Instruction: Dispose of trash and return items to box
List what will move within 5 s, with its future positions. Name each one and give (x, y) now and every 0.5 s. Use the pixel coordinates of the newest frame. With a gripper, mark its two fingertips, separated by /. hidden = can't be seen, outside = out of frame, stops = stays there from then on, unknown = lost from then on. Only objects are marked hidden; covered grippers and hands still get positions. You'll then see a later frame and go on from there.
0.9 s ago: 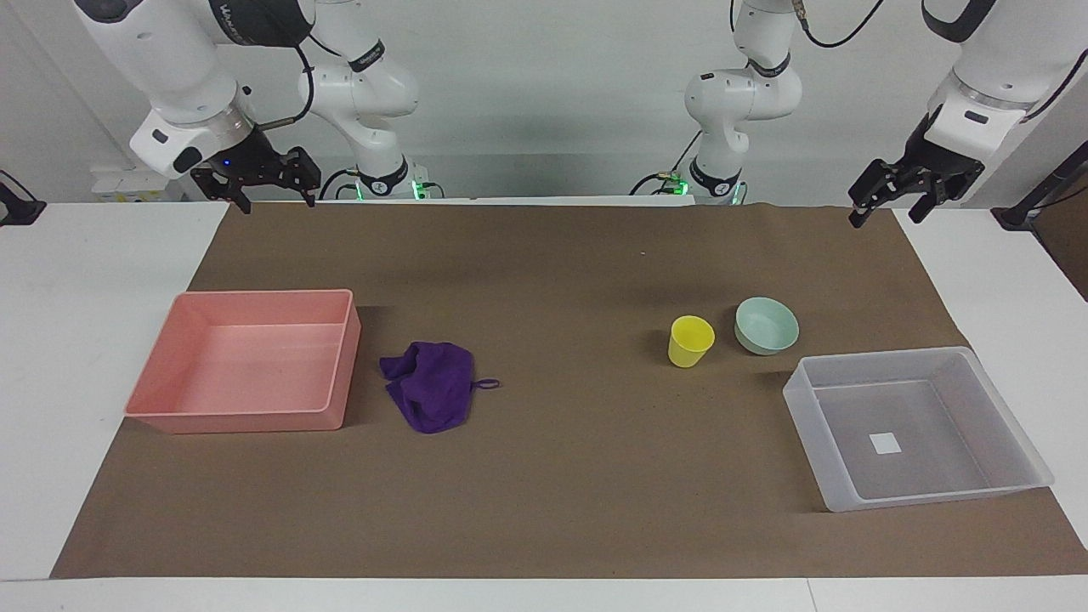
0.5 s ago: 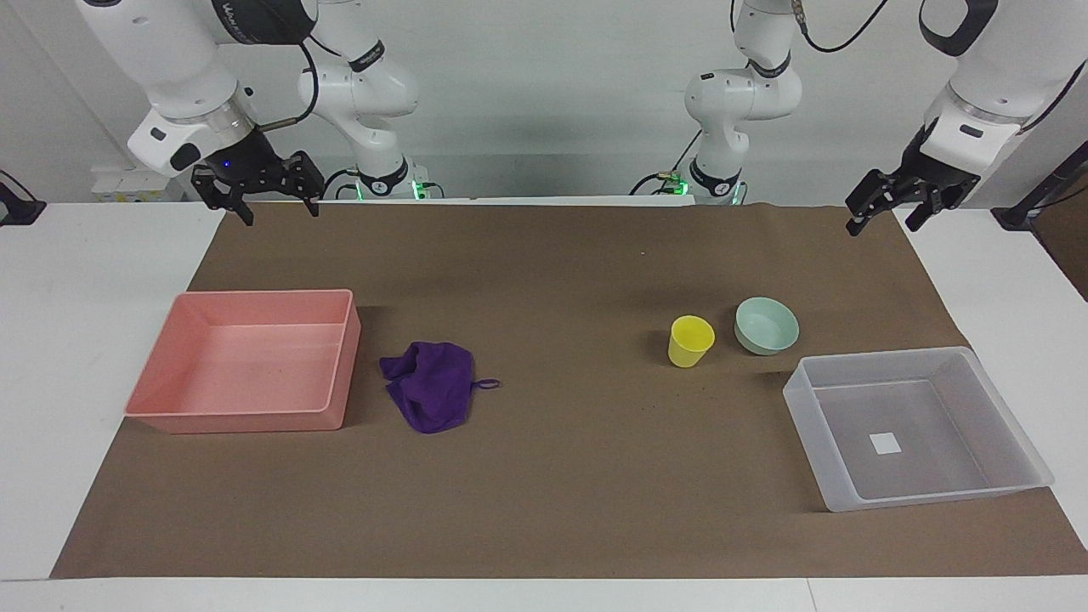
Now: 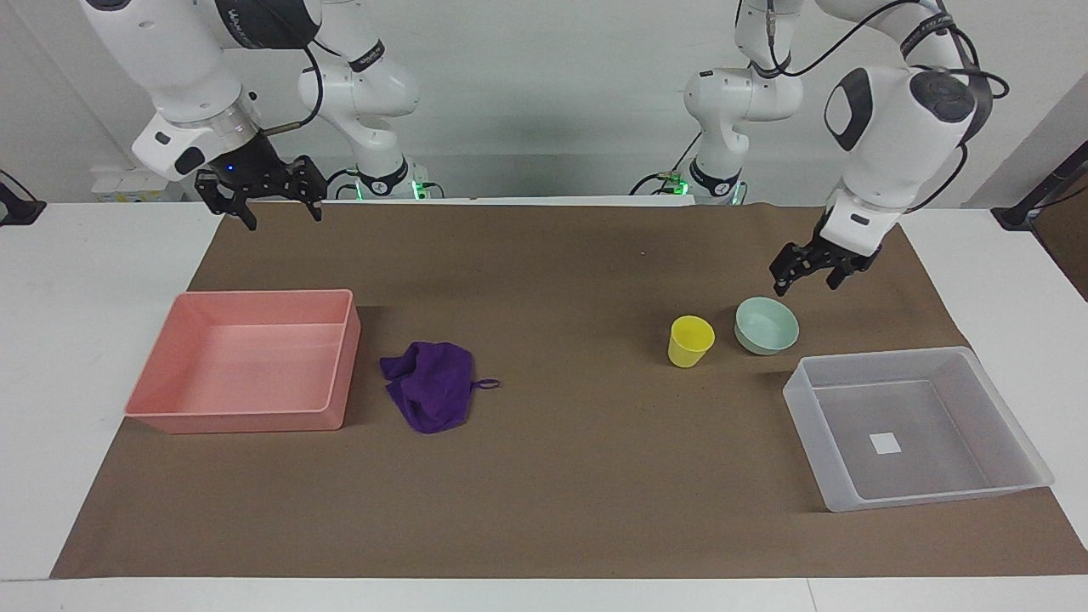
purple cloth: (430, 386) (430, 386) (430, 386) (430, 386) (422, 381) (378, 341) (296, 315) (269, 330) (280, 355) (290, 363) (291, 364)
pale green bowl: (767, 325) (767, 325) (767, 325) (776, 320) (849, 323) (896, 420) (890, 445) (881, 440) stops
robot's left gripper: (777, 294)/(825, 287) (762, 311)/(803, 301) (766, 317)/(791, 311) (804, 313)/(805, 313) (875, 305)/(876, 304) (953, 415)/(953, 415) (912, 429)/(913, 429) (896, 418)/(916, 407) (791, 363)/(836, 348) (709, 340)/(751, 330) (703, 333)/(737, 324)
robot's right gripper: (259, 230)/(318, 220) (343, 316)/(397, 302) (383, 364)/(431, 352) (413, 379)/(438, 373) (421, 362)/(423, 361) (386, 314)/(388, 314) (287, 284)/(289, 284) (258, 302)/(260, 302) (275, 337)/(278, 337) (256, 326)/(295, 323) (274, 285)/(328, 277)

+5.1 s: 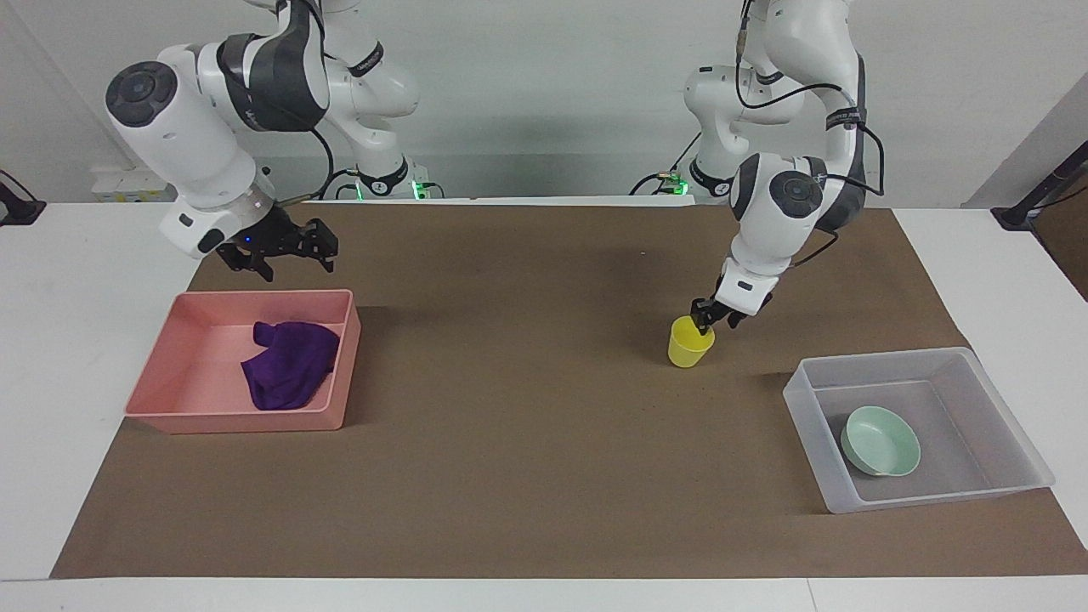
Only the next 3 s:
yellow cup: (690, 340) (689, 338) (742, 337) (866, 350) (929, 422) (881, 432) (884, 432)
robot's left gripper: (702, 333)/(733, 325) (709, 331)/(710, 330) (736, 331)/(737, 330) (940, 331)/(941, 330) (946, 403)/(947, 402) (893, 414)/(896, 411) (895, 366)/(928, 346)
robot's right gripper: (274, 280)/(329, 271) (259, 228)/(317, 218) (259, 216)/(317, 206) stops

